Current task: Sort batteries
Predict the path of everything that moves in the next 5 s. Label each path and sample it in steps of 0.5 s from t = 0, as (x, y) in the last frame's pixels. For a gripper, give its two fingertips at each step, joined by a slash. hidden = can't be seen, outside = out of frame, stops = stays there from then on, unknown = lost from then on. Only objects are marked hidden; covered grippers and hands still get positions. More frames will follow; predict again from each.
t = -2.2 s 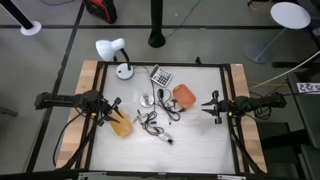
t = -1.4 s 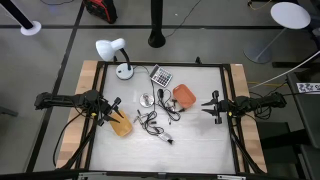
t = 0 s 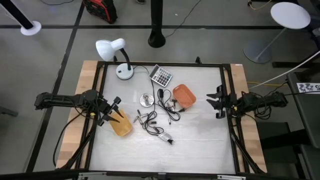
robot's left gripper: (123, 118)/(120, 122) (122, 117)/(119, 121) (120, 116)/(118, 120) (120, 115)/(118, 119) (120, 115)/(118, 119) (121, 116)/(119, 120) (121, 116)/(119, 120) (121, 116)/(119, 120) (126, 96)/(125, 100) (136, 100)/(135, 102) (137, 109)/(137, 110)
robot's right gripper: (206, 99)/(207, 95) (191, 95)/(192, 91) (170, 98)/(170, 94) (169, 101)/(170, 97) (171, 102)/(171, 99) (172, 102)/(172, 99) (172, 100)/(172, 100) (171, 97)/(171, 97) (184, 95)/(184, 95) (188, 97)/(189, 96) (186, 98)/(187, 94)

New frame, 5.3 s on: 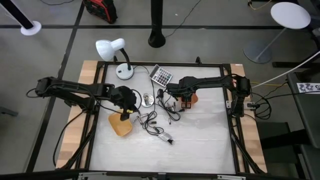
silver battery: (136, 120) hidden hidden hidden hidden hidden hidden hidden hidden (131, 114) (131, 114)
robot's left gripper: (137, 111)/(137, 111) (139, 119)/(138, 121) (142, 122)/(140, 125) (142, 121)/(140, 124) (141, 122)/(141, 123) (144, 120)/(144, 121) (136, 118)/(135, 119) (124, 127)/(124, 128) (124, 123)/(123, 127) (126, 124)/(125, 128) (126, 124)/(125, 128)
robot's right gripper: (186, 98)/(187, 94) (186, 98)/(187, 94) (186, 98)/(187, 94) (186, 98)/(187, 93) (182, 95)/(183, 91) (176, 100)/(176, 96) (170, 104)/(171, 100) (169, 104)/(171, 100) (170, 112)/(172, 109) (169, 123)/(172, 119) (169, 124)/(172, 121)

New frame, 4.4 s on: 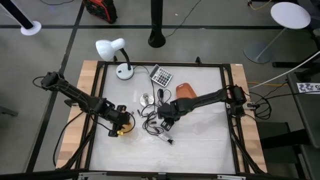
green and black battery: (156, 129) (156, 129) (156, 129) hidden hidden hidden (125, 128) (123, 131) stops
robot's left gripper: (126, 124)/(125, 128) (126, 124)/(125, 128) (126, 124)/(125, 128) (125, 127)/(124, 130) (121, 125)/(120, 127) (118, 122)/(117, 124) (118, 122)/(117, 124) (122, 119)/(121, 121) (130, 119)/(129, 121) stops
robot's right gripper: (169, 121)/(171, 118) (169, 124)/(172, 121) (168, 124)/(170, 122) (168, 123)/(168, 122) (157, 120)/(157, 120) (129, 124)/(129, 124) (127, 125)/(127, 124) (132, 130)/(132, 130) (150, 138)/(150, 138) (157, 133)/(158, 131) (156, 133)/(158, 130)

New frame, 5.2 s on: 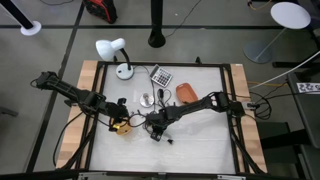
robot's left gripper: (130, 118)/(129, 120) (130, 118)/(130, 120) (130, 118)/(130, 120) (130, 118)/(130, 120) (132, 118)/(131, 120) (135, 115)/(135, 117) (136, 111)/(136, 112) (134, 107)/(134, 109) (132, 107)/(132, 109) (130, 113)/(131, 115) (131, 113)/(131, 115)
robot's right gripper: (157, 133)/(158, 130) (156, 131)/(158, 128) (157, 130)/(157, 129) (157, 129)/(157, 128) (169, 115)/(170, 115) (171, 99)/(172, 98) (193, 93)/(193, 92) (191, 94)/(192, 93) (189, 96)/(190, 92) (187, 94)/(188, 90) (185, 94)/(187, 90)

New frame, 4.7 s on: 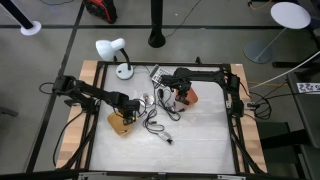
copper and black battery: hidden (122, 124) (120, 126) (118, 128) hidden hidden hidden hidden hidden hidden hidden
robot's left gripper: (130, 113)/(130, 115) (131, 113)/(131, 115) (131, 114)/(132, 115) (134, 115)/(134, 116) (128, 121)/(128, 122) (119, 129)/(119, 130) (121, 125)/(120, 130) (121, 126)/(121, 130) (122, 126)/(121, 130) (125, 127)/(124, 132) (136, 118)/(136, 123)
robot's right gripper: (185, 94)/(187, 90) (185, 94)/(187, 90) (184, 95)/(185, 91) (178, 104)/(179, 99) (161, 116)/(161, 111) (157, 120)/(157, 116) (157, 123)/(157, 119) (155, 126)/(155, 121) (155, 124)/(155, 122) (158, 122)/(158, 121) (165, 114)/(165, 113)

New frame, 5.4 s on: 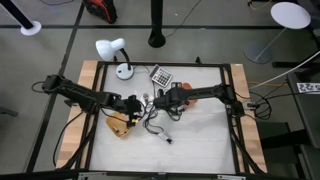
robot's left gripper: (142, 112)/(142, 117) (144, 113)/(144, 118) (144, 112)/(145, 116) (144, 114)/(144, 115) (144, 115)/(145, 115) (145, 116)/(145, 117) (135, 118)/(135, 119) (120, 125)/(120, 126) (118, 122)/(118, 124) stops
robot's right gripper: (177, 98)/(177, 97) (182, 90)/(182, 89) (186, 93)/(186, 92) (185, 96)/(185, 95) (185, 98)/(185, 94) (185, 97)/(186, 92) (175, 103)/(175, 98) (147, 113)/(147, 108) (138, 114)/(140, 111) stops

